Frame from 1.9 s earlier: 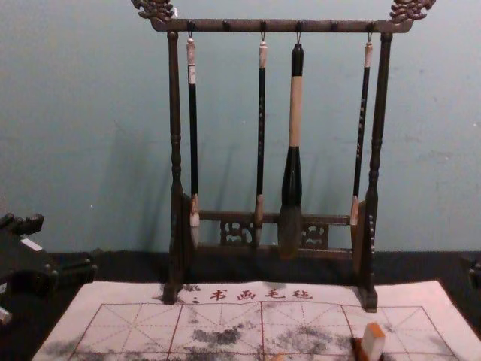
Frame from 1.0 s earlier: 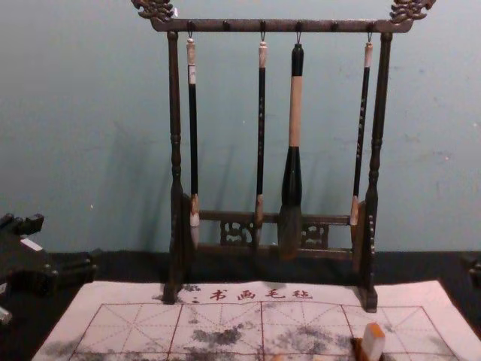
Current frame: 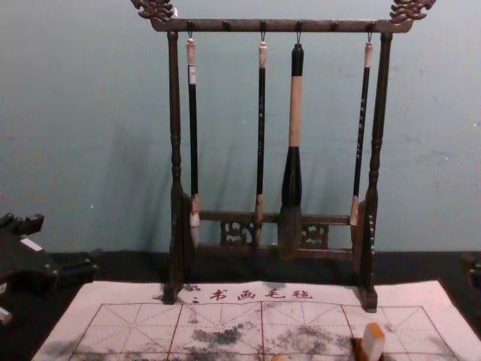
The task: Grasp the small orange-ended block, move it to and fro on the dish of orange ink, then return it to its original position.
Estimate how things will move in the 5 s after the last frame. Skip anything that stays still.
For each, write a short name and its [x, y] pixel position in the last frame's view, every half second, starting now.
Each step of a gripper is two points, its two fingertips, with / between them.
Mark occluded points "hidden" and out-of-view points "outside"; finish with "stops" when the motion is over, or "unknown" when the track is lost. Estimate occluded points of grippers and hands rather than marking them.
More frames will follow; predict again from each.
robot's right gripper: [467, 259]/outside [459, 271]/outside [431, 339]/outside outside/[433, 323] [347, 342]/[405, 310] [331, 344]/[389, 311] [330, 348]/[387, 314] [333, 345]/[383, 315] [346, 337]/[371, 323] [357, 333]/[365, 328] [357, 333]/[365, 328]

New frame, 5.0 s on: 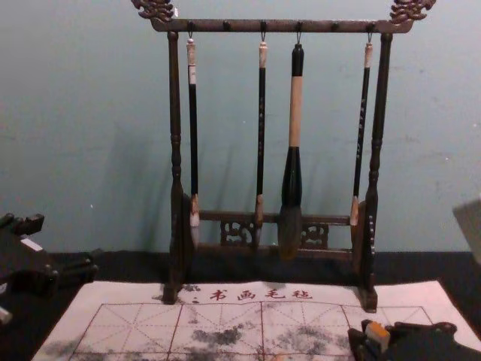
small orange-ended block: [374, 346] [384, 325] [371, 290] [330, 286] [282, 310] [258, 328] [255, 337] [257, 340] [261, 341] [267, 341] [274, 342]
robot's right gripper: [357, 333]/[365, 328] [367, 310]/[375, 306] [363, 256]/[370, 253] [297, 251]/[304, 247] [252, 288]/[258, 284] [237, 314]/[242, 309] [234, 325]/[239, 319] [236, 330]/[242, 324] [241, 326]/[247, 321] [246, 329]/[251, 323] [253, 329]/[259, 324]

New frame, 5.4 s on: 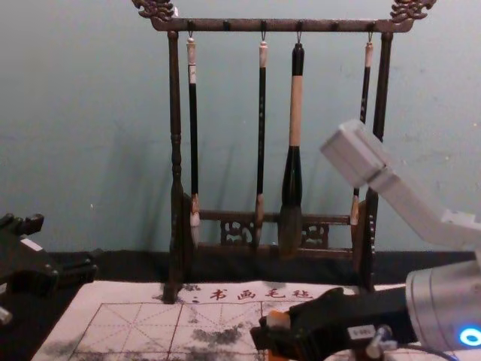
small orange-ended block: [279, 343] [267, 345] [256, 348] [248, 349] [258, 346] [268, 343] [277, 343] [285, 347] [272, 353] [249, 352] [260, 349]
robot's right gripper: [258, 333]/[263, 327] [256, 346]/[261, 340] [237, 354]/[243, 348] [223, 345]/[229, 339] [226, 333]/[231, 328] [243, 329]/[248, 324] [259, 332]/[264, 326] [266, 340]/[272, 334] [252, 355]/[258, 349] [228, 353]/[234, 347] [226, 338]/[232, 332]

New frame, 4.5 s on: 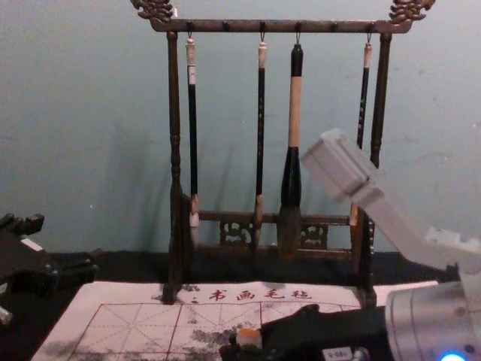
small orange-ended block: [249, 352] [260, 349] [271, 346] [277, 345] [266, 349] [254, 352] [240, 348] [237, 344] [247, 341] [257, 340] [270, 323]
robot's right gripper: [228, 353]/[234, 347] [226, 338]/[232, 332] [241, 330]/[247, 325] [263, 334]/[269, 328] [258, 348]/[264, 343] [230, 356]/[236, 349] [214, 347]/[220, 341] [211, 333]/[218, 327] [221, 327]/[227, 322] [235, 326]/[241, 321] [242, 314]/[248, 309]

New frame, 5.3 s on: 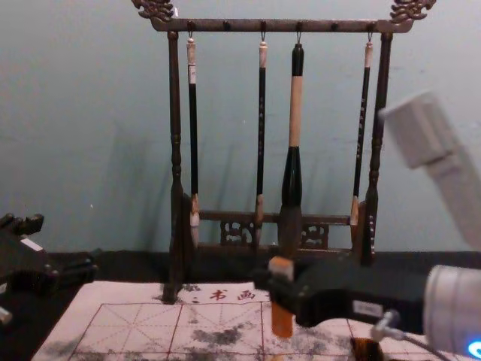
small orange-ended block: [282, 298] [366, 259] [407, 292] [401, 306] [388, 316] [382, 323] [375, 331] [372, 338] [370, 341] [372, 344] [379, 347]
robot's right gripper: [259, 275]/[265, 270] [349, 230]/[357, 227] [398, 262]/[406, 260] [388, 277]/[396, 276] [372, 281]/[380, 280] [369, 292]/[376, 290] [363, 303]/[370, 301] [357, 319]/[365, 317] [357, 321]/[365, 319] [346, 323]/[372, 315] [332, 327]/[384, 311]

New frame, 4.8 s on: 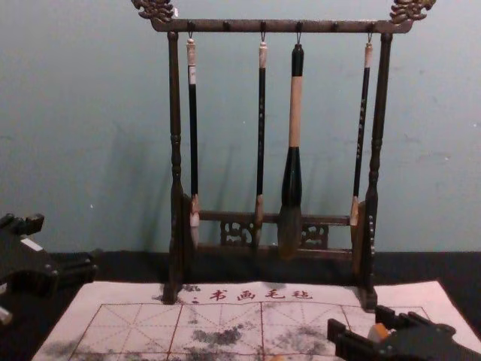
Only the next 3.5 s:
robot's right gripper: [337, 325]/[379, 312] [330, 325]/[388, 306] [419, 226]/outside [426, 309]/outside [426, 307]/outside stops

